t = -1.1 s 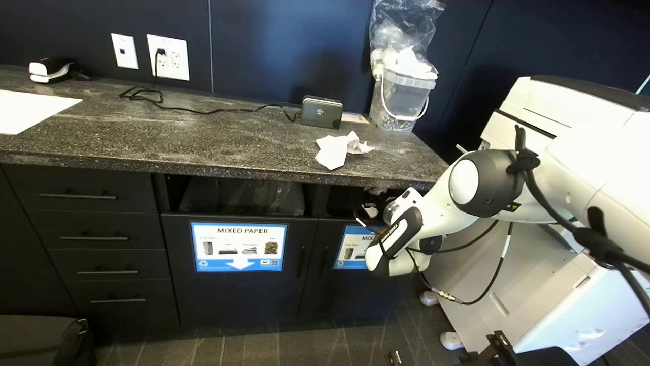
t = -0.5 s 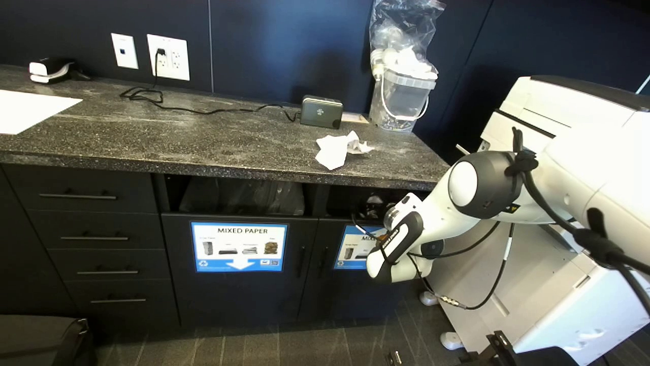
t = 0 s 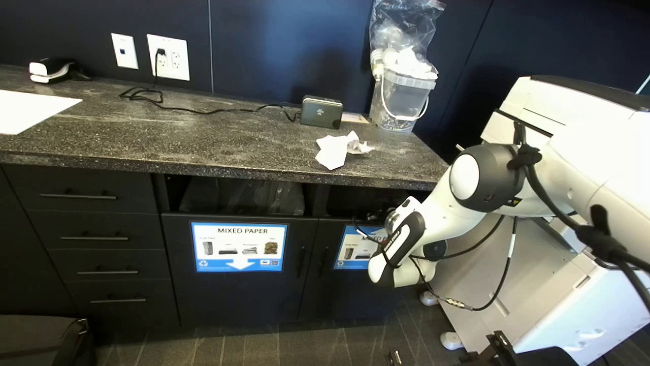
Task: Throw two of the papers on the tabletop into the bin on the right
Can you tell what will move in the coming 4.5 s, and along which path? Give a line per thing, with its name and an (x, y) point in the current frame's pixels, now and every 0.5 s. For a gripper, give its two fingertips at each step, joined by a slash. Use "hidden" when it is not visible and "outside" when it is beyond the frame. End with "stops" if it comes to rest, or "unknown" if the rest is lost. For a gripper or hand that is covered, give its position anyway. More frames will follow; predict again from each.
gripper: (382, 205)/(361, 209) (389, 202)/(367, 207) (391, 195)/(369, 204) (402, 208)/(379, 217) (423, 229)/(399, 238) (463, 235)/(437, 245) (510, 205)/(480, 219) (546, 162)/(504, 178) (545, 124)/(499, 133) (508, 132)/(466, 126)

